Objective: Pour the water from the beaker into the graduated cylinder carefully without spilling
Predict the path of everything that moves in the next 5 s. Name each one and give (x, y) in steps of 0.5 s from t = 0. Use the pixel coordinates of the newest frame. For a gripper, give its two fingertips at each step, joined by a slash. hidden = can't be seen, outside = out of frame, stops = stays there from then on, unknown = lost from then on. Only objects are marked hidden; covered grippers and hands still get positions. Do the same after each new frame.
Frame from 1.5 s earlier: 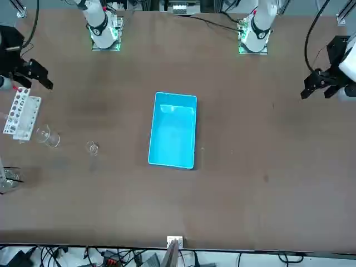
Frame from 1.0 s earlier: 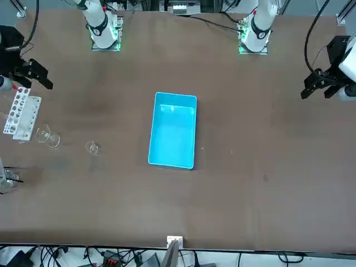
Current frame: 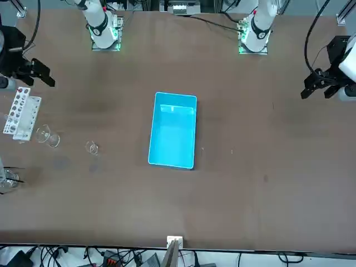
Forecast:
left gripper: (54, 86)/(32, 85) (55, 81)/(37, 78) (56, 76)/(43, 71) (69, 90)/(64, 71) (86, 118)/(91, 96) (97, 138)/(96, 117) (102, 149)/(94, 126) (99, 154)/(97, 135) (98, 156)/(97, 137) (93, 156)/(93, 137) (90, 156)/(91, 137)

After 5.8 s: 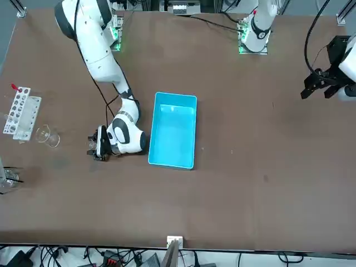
small glass beaker: (92, 146) (91, 145) (76, 142) hidden hidden (43, 127) (44, 126) (43, 125) stops
left gripper: (87, 152)/(88, 139) (86, 152)/(87, 137) (72, 151)/(74, 135) (59, 149)/(62, 132) (46, 147)/(50, 129) (41, 141)/(46, 121) (44, 137)/(44, 119) (45, 134)/(43, 119) stops

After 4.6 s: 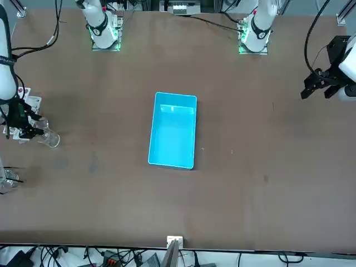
small glass beaker: (41, 124) (41, 124) (42, 124) (42, 126) (42, 127) hidden (70, 139) (87, 144) (93, 147) stops
left gripper: (44, 132)/(42, 117) (44, 132)/(42, 117) (44, 133)/(42, 117) (44, 136)/(41, 119) (48, 140)/(48, 123) (59, 145)/(57, 128) (71, 148)/(69, 132) (83, 151)/(83, 136) (88, 154)/(88, 140) (89, 156)/(88, 142) (90, 159)/(89, 141)

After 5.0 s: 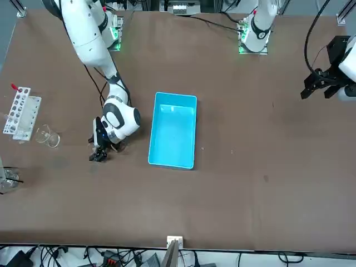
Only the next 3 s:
left gripper: (90, 159)/(89, 141) (95, 160)/(96, 140) (108, 158)/(102, 137) (102, 144)/(96, 120) (95, 130)/(89, 103) (72, 105)/(56, 95) (60, 93)/(40, 91)

